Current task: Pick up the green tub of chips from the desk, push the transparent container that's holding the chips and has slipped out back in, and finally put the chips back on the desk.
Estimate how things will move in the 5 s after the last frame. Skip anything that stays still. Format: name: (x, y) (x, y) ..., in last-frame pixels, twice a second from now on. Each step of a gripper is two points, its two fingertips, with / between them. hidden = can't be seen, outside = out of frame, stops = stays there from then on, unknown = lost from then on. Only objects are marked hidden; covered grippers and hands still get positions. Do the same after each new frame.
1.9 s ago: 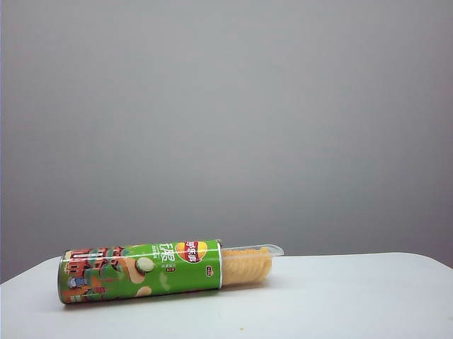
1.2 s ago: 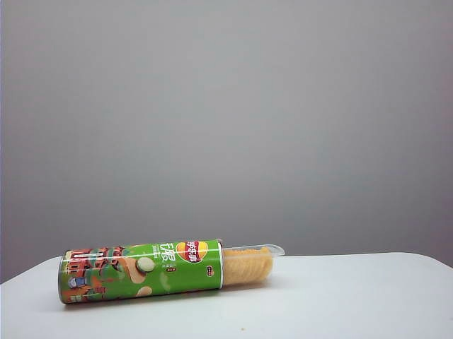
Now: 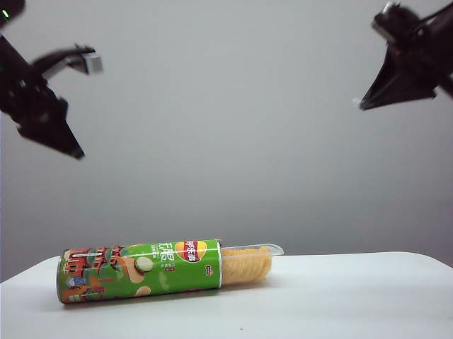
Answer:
green chip tub: (140, 271) (140, 271) (140, 271) (143, 273) (155, 262) (186, 221) (202, 209) (218, 196) (226, 194) (228, 201) (191, 271)
transparent tray of chips: (205, 268) (205, 268) (205, 268) (206, 268) (217, 256) (248, 216) (251, 204) (255, 191) (247, 192) (233, 200) (195, 271)
robot's left gripper: (71, 145)/(80, 156) (91, 187)/(100, 202) (89, 236)/(86, 259) (93, 277)/(86, 305) (108, 273)/(103, 294) (149, 222)/(146, 243) (169, 202)/(167, 223) (171, 201)/(169, 221) (200, 192)/(201, 213) (181, 209)/(181, 230) (145, 272)/(142, 296)
robot's right gripper: (360, 105)/(363, 107) (346, 142)/(348, 144) (344, 157)/(346, 159) (348, 155)/(350, 157) (356, 169)/(358, 172) (363, 145)/(373, 173) (349, 149)/(358, 177) (344, 161)/(345, 164) (302, 159)/(303, 162) (329, 151)/(339, 178) (334, 155)/(344, 182)

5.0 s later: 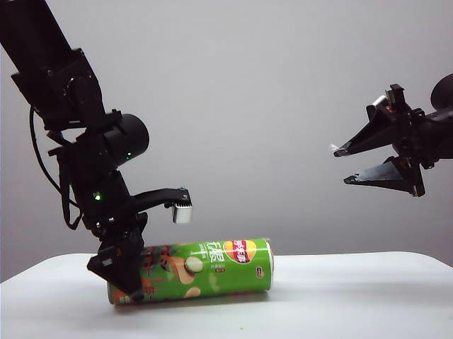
robot's left gripper: (145, 272)/(142, 295) (147, 270)/(142, 306) (148, 239)/(148, 271) (88, 151)/(109, 167) (7, 50)/(52, 70) outside/(20, 39) outside/(18, 51) outside outside outside outside
robot's right gripper: (334, 155)/(344, 182) (335, 156)/(345, 182) (334, 154)/(345, 183) (369, 152)/(370, 154) (385, 57)/(386, 59) outside outside outside outside outside outside

